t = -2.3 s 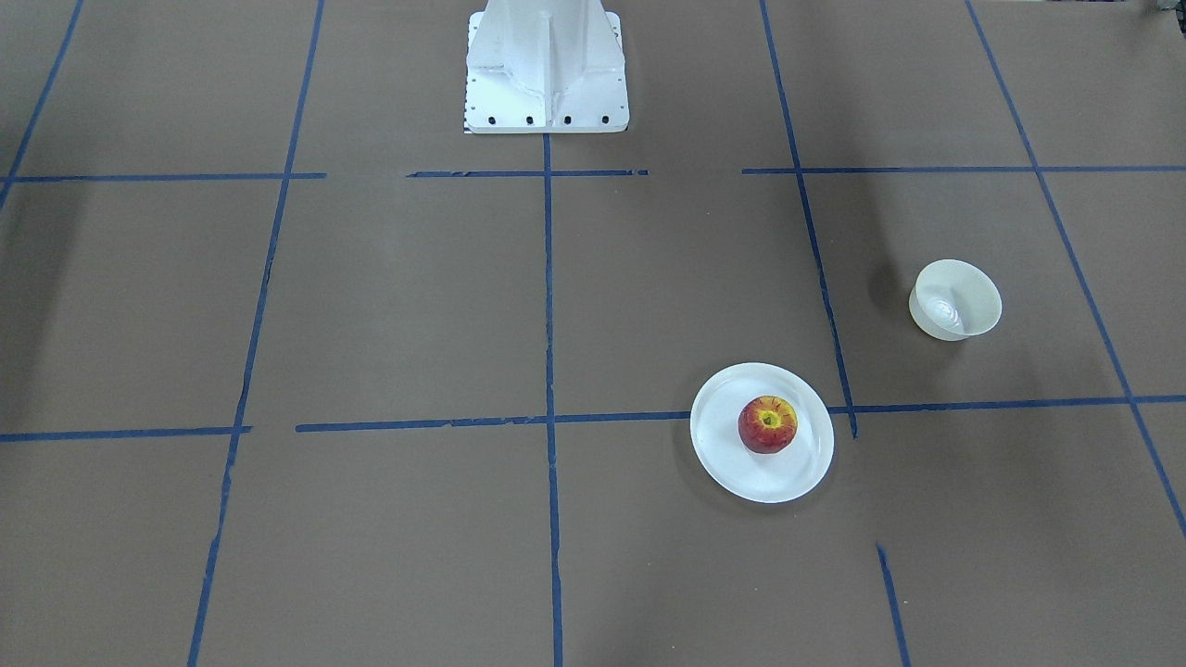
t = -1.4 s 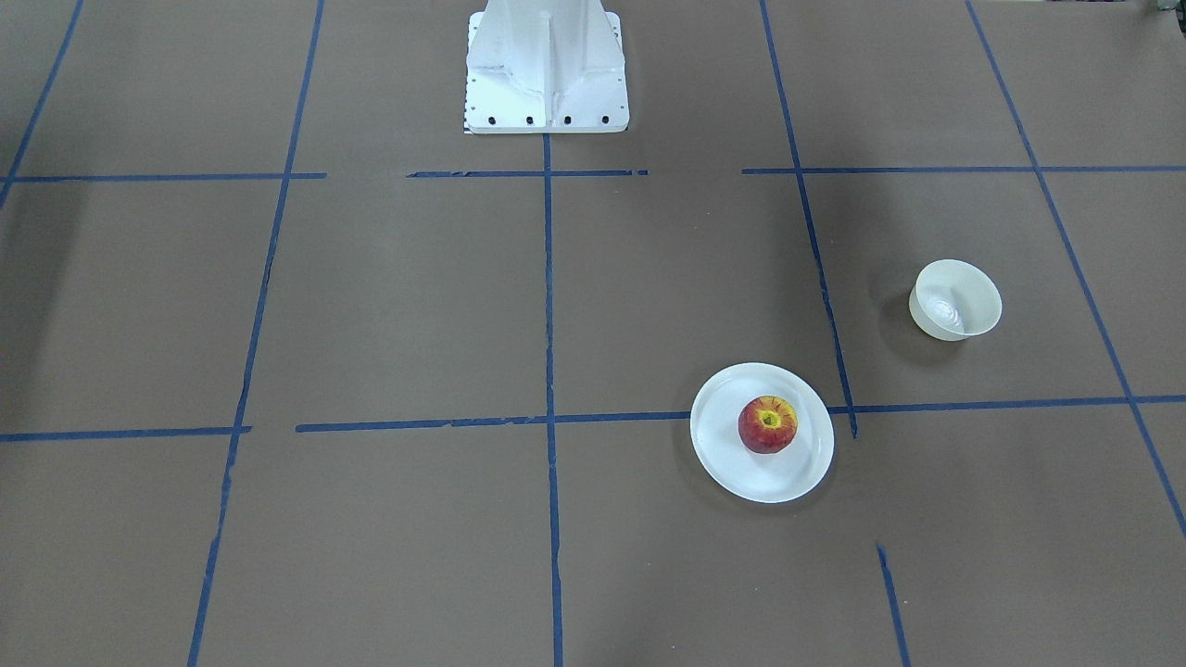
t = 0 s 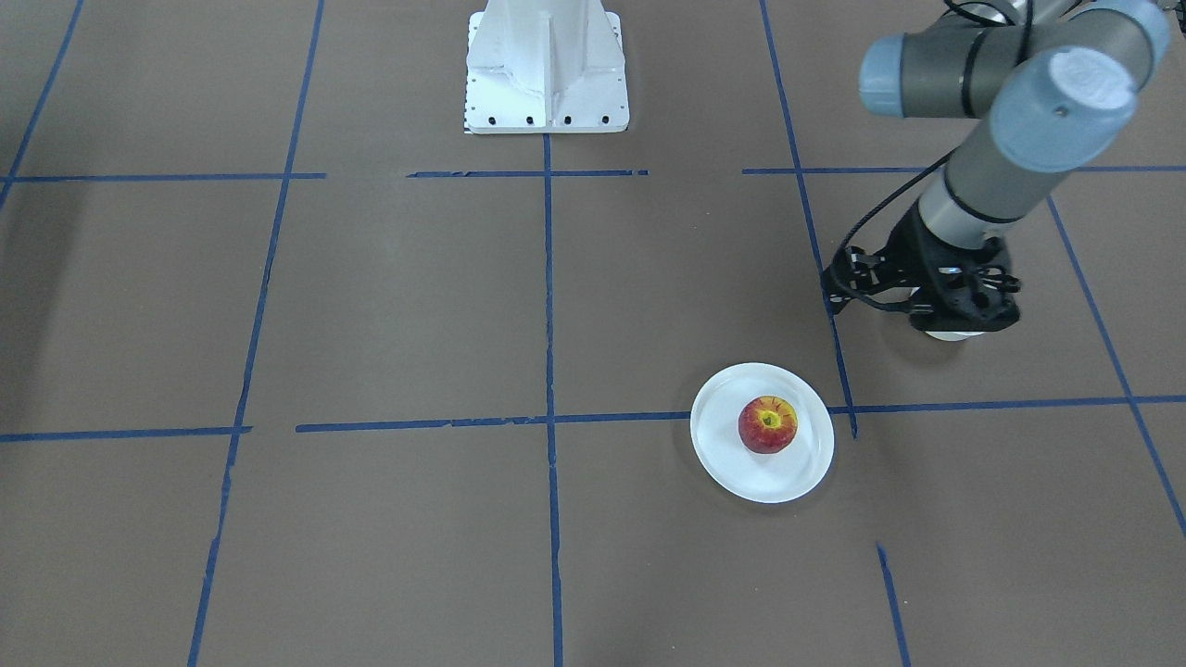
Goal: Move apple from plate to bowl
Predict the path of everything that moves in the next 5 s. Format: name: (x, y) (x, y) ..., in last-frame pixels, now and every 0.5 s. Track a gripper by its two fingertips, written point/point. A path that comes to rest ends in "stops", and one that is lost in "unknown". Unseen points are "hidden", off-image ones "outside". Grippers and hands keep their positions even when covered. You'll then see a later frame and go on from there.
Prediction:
red apple: (767, 424) (767, 424) (767, 424) (767, 424) (767, 424) (769, 425) (772, 426) (801, 417) (883, 347) (919, 325) (956, 304)
robot's left gripper: (911, 310)/(837, 308) (833, 352)/(762, 350) (811, 399)/(742, 398) (813, 416)/(746, 416) (809, 423)/(741, 424) (802, 424)/(736, 425) (794, 425)/(734, 426) (819, 423)/(766, 422) (907, 345)/(852, 341) (981, 294)/(931, 289) (997, 292)/(949, 289)

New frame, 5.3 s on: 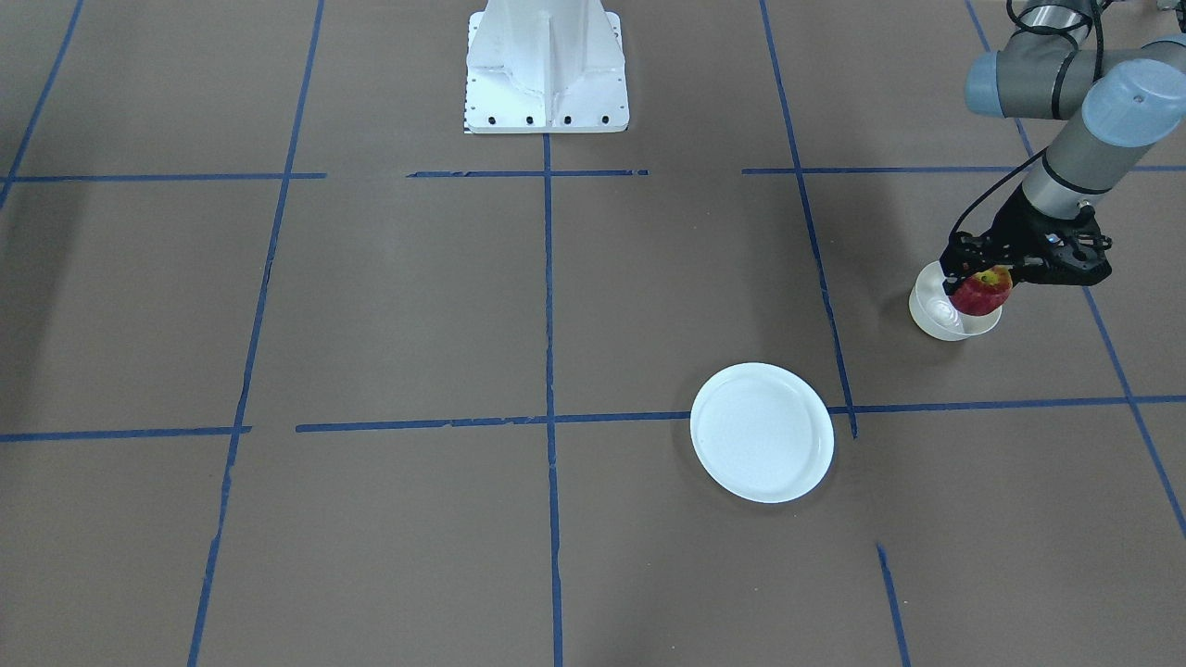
red apple: (980, 289) (970, 296) (959, 304) (951, 309) stops
robot's left gripper: (998, 295)/(950, 293) (995, 296)/(948, 294) (1002, 294)/(939, 290) (1016, 292)/(951, 280) (1157, 316)/(1072, 300) outside outside stops

